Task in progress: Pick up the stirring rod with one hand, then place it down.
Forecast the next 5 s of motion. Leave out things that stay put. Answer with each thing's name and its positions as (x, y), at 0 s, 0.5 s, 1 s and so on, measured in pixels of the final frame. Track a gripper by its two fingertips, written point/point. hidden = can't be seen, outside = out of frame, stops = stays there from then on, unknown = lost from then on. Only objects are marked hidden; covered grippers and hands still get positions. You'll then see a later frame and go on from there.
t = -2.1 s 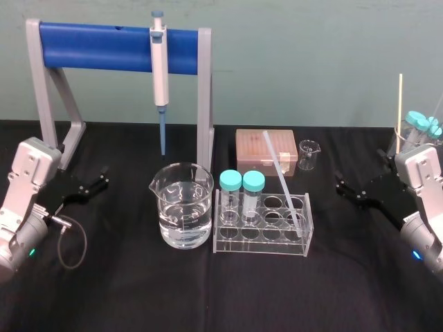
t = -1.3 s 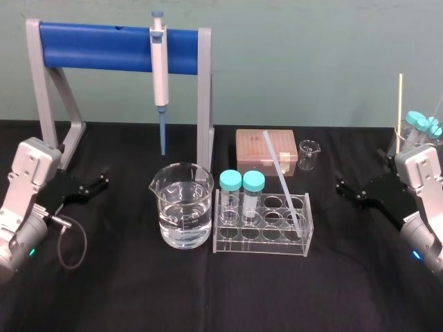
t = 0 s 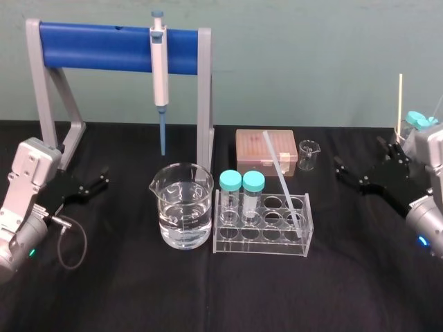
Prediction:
translucent white stirring rod: (282, 184) (282, 184) (282, 184) (282, 184) (282, 184) (282, 184) (282, 184) (283, 184) (285, 183) (288, 177) (293, 160)
robot's right gripper: (335, 159)/(373, 141) (301, 145)/(336, 128) (271, 145)/(303, 124) (262, 154)/(292, 134) (257, 156)/(287, 136) (253, 156)/(282, 136) (250, 156)/(280, 135) (255, 152)/(275, 138) (264, 148)/(270, 144) (267, 147)/(269, 145) (276, 130)/(279, 128)

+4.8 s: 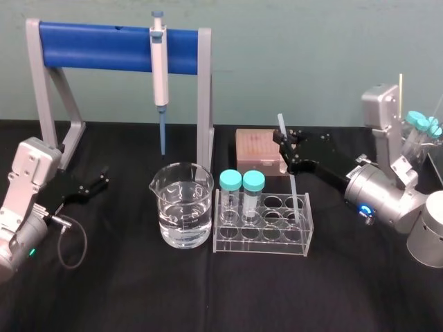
translucent white stirring rod: (290, 169) (298, 148) (313, 120) (329, 99) (329, 99) (328, 100) (326, 100) (323, 101) stops
robot's right gripper: (272, 133)/(275, 131) (283, 123)/(286, 121) (306, 75)/(310, 73) (327, 54)/(330, 52) (325, 56)/(329, 54) (323, 57)/(326, 55) (319, 58)/(323, 56) (317, 59)/(320, 57) stops

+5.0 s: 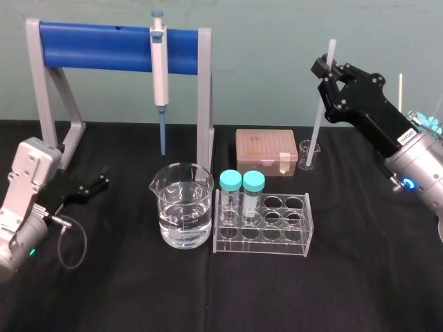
translucent white stirring rod: (321, 102) (314, 118) (307, 134) (302, 144) (297, 149) (293, 156) (290, 162) (289, 169) (289, 175) (289, 181) (287, 182)
robot's right gripper: (314, 60)/(318, 58) (312, 61)/(316, 59) (299, 92)/(302, 90) (289, 110)/(292, 108) (284, 109)/(288, 107) (280, 119)/(283, 117) (276, 125)/(279, 123) (274, 132)/(277, 130) (272, 136)/(275, 134) (271, 144)/(274, 142) (269, 144)/(275, 141)

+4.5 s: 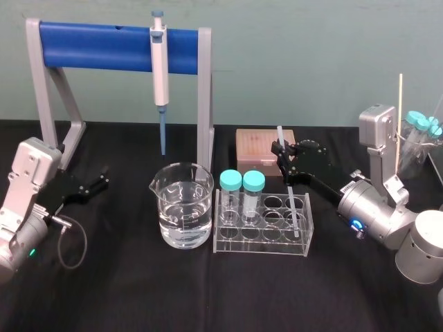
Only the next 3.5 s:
robot's right gripper: (271, 144)/(274, 142) (269, 144)/(275, 141) (261, 146)/(279, 136) (259, 143)/(291, 125) (320, 122)/(359, 112) (318, 145)/(356, 137) stops

